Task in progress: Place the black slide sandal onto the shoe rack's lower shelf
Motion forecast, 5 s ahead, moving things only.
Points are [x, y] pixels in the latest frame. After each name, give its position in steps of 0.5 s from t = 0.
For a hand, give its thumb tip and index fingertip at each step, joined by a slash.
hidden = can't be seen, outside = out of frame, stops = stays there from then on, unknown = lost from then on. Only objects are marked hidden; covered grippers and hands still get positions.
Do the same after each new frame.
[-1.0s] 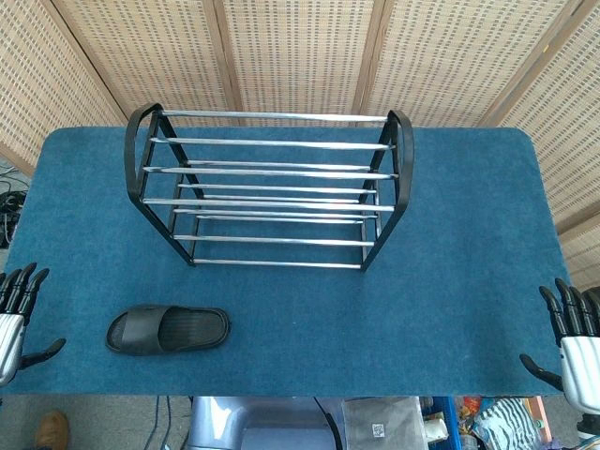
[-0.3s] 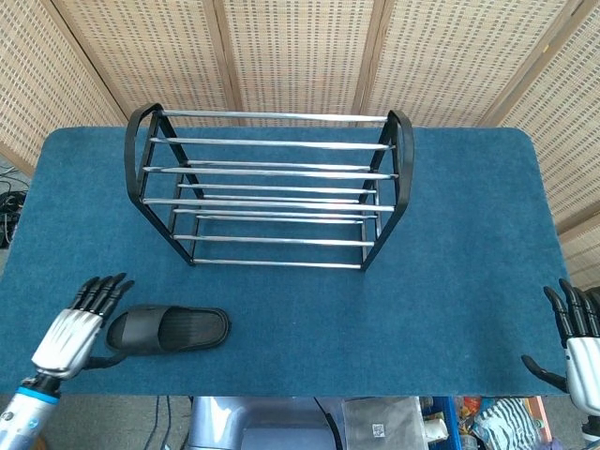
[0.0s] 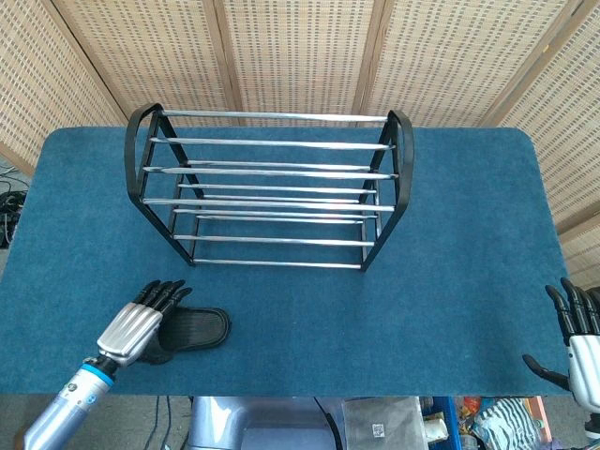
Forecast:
black slide sandal: [167, 329] [167, 329] [167, 329] [165, 332] [167, 328] [184, 336] [204, 345] [217, 331] [228, 304] [235, 284] [231, 258]
left robot hand: [172, 356]/[192, 289] [193, 356]/[218, 295] [202, 352]/[224, 292] [200, 351]/[217, 302] [199, 351]/[221, 305] [205, 373]/[242, 339] [208, 390]/[250, 378] [212, 382]/[249, 384] [222, 357]/[254, 361] [230, 330]/[266, 332] [229, 302]/[267, 302]
right robot hand: [523, 355]/[547, 286] [531, 352]/[556, 283] [531, 352]/[556, 282] [532, 352]/[558, 282] [529, 352]/[555, 282] [527, 352]/[550, 282] [525, 350]/[548, 281] [527, 347]/[551, 278] [532, 343]/[557, 276] [538, 340]/[564, 274] [542, 338]/[569, 274]

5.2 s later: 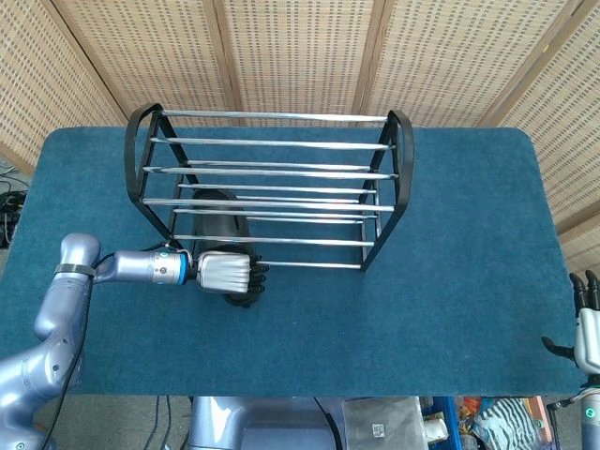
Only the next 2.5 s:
left robot hand: [226, 291]/[264, 289] [224, 288]/[262, 286] [223, 286]/[262, 282] [225, 292]/[266, 293] [191, 315]/[233, 314] [121, 322]/[147, 284]
right robot hand: [543, 337]/[570, 274] [543, 337]/[570, 274] [541, 338]/[569, 275] [539, 340]/[565, 276] [531, 346]/[555, 279] [524, 353]/[546, 284]

